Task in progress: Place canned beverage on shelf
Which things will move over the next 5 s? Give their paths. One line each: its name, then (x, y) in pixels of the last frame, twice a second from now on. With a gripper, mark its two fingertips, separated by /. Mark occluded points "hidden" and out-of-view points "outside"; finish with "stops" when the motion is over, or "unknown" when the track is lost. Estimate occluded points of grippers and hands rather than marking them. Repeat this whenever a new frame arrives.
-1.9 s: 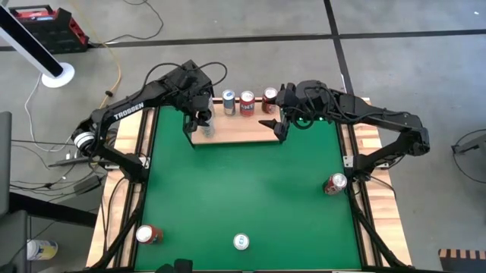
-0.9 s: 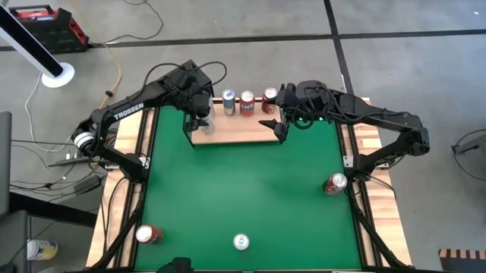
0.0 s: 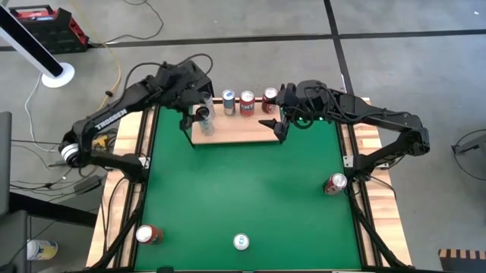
robot's left gripper: (206, 102)/(206, 118) (201, 96)/(202, 113) (205, 104)/(205, 121) (210, 119)/(208, 135) (199, 139)/(194, 156) (188, 161)/(181, 176) (184, 168)/(176, 182) stops
robot's right gripper: (258, 121)/(265, 102) (257, 119)/(264, 101) (256, 122)/(263, 104) (253, 131)/(259, 112) (255, 165)/(255, 142) (243, 217)/(238, 193) (240, 243)/(239, 219) (244, 252)/(238, 228) (246, 252)/(235, 230) (243, 253)/(232, 233) (241, 251)/(234, 237)

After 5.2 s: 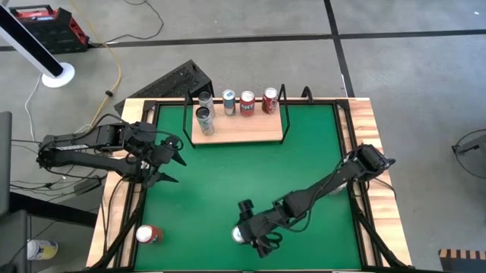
slim teal and silver can: (239, 234) (240, 176) (237, 136) (235, 121) (227, 118) stops
robot's left gripper: (186, 166)/(179, 181) (190, 161)/(184, 177) (196, 137)/(196, 154) (198, 126)/(203, 140) (203, 128)/(208, 143) (200, 126)/(204, 142) (200, 127)/(204, 143) (201, 128)/(204, 143) stops
robot's right gripper: (238, 241)/(233, 226) (237, 179)/(240, 164) (235, 137)/(236, 123) (232, 122)/(232, 110) (225, 120)/(225, 108) (227, 119)/(227, 107) (227, 120)/(227, 108) (225, 121)/(225, 109) (226, 120)/(227, 109) (226, 121)/(227, 107) (227, 118)/(228, 103)

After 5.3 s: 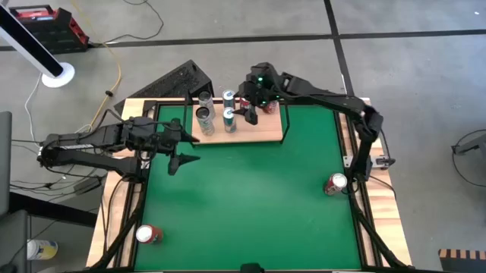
robot's left gripper: (200, 141)/(200, 157) (191, 177)/(184, 193) (186, 190)/(180, 205) (169, 222)/(157, 239) (163, 233)/(153, 251) (156, 226)/(153, 243) (150, 222)/(148, 239) (148, 224)/(144, 241) (149, 226)/(144, 244) (149, 226)/(144, 243) (160, 216)/(158, 233)
robot's right gripper: (232, 112)/(234, 97) (252, 122)/(253, 106) (260, 150)/(262, 132) (243, 198)/(248, 178) (243, 213)/(248, 191) (245, 211)/(245, 189) (245, 207)/(245, 185) (246, 209)/(246, 187) (247, 208)/(247, 187) (247, 208)/(246, 186) (246, 204)/(246, 183)

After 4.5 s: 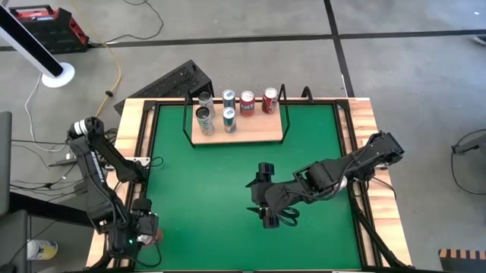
red soda can: (150, 234) (150, 234) (150, 234) (150, 234) (150, 234) (150, 234) (149, 234) (149, 234) (155, 229) (189, 200) (222, 172)
robot's left gripper: (149, 226)/(144, 243) (160, 216)/(158, 233) (181, 199)/(184, 214) (179, 204)/(178, 225) (158, 221)/(158, 242) (150, 218)/(149, 243) (151, 225)/(150, 249) (150, 225)/(150, 248) (148, 226)/(148, 245) (169, 224)/(172, 239) (218, 176)/(222, 189)
robot's right gripper: (247, 208)/(246, 186) (246, 204)/(246, 183) (247, 206)/(248, 185) (246, 203)/(247, 183) (245, 201)/(247, 180) (244, 197)/(246, 177) (244, 197)/(246, 177) (244, 197)/(246, 177) (246, 198)/(248, 178) (273, 204)/(271, 183) (291, 181)/(290, 161)

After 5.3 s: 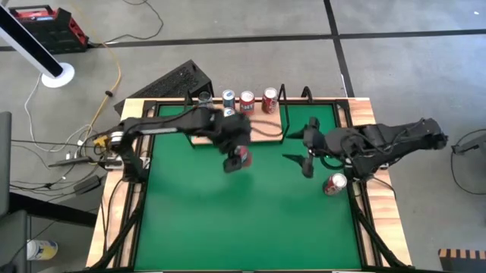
red soda can: (241, 155) (244, 146) (247, 138) (249, 131) stops
robot's left gripper: (239, 147)/(241, 161) (248, 128)/(251, 141) (249, 124)/(253, 137) (248, 124)/(254, 137) (253, 118)/(260, 133) (245, 100)/(252, 117) (199, 96)/(209, 114) (187, 115)/(195, 128) (183, 128)/(181, 140) stops
robot's right gripper: (282, 155)/(286, 137) (271, 135)/(276, 120) (276, 120)/(279, 105) (280, 115)/(282, 100) (280, 115)/(281, 101) (276, 123)/(276, 108) (256, 127)/(256, 113) (251, 130)/(251, 116) stops

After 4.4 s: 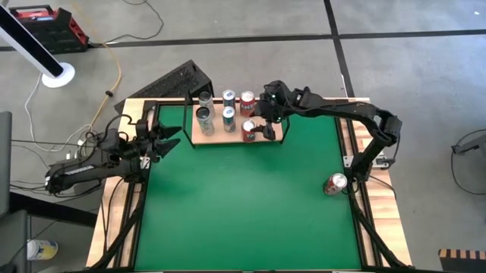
robot's left gripper: (182, 128)/(179, 139) (182, 128)/(179, 139) (182, 128)/(180, 139) (182, 129)/(180, 140) (182, 129)/(180, 140) (182, 129)/(180, 140) (182, 130)/(180, 141) (185, 136)/(182, 148) (191, 143)/(187, 156) (192, 139)/(190, 154) (192, 135)/(190, 144)
robot's right gripper: (250, 130)/(249, 117) (250, 130)/(250, 116) (249, 128)/(251, 115) (249, 124)/(254, 112) (249, 122)/(255, 110) (247, 123)/(254, 111) (247, 120)/(254, 109) (260, 116)/(267, 104) (299, 155)/(304, 141) (329, 181)/(335, 166) (341, 186)/(346, 170)

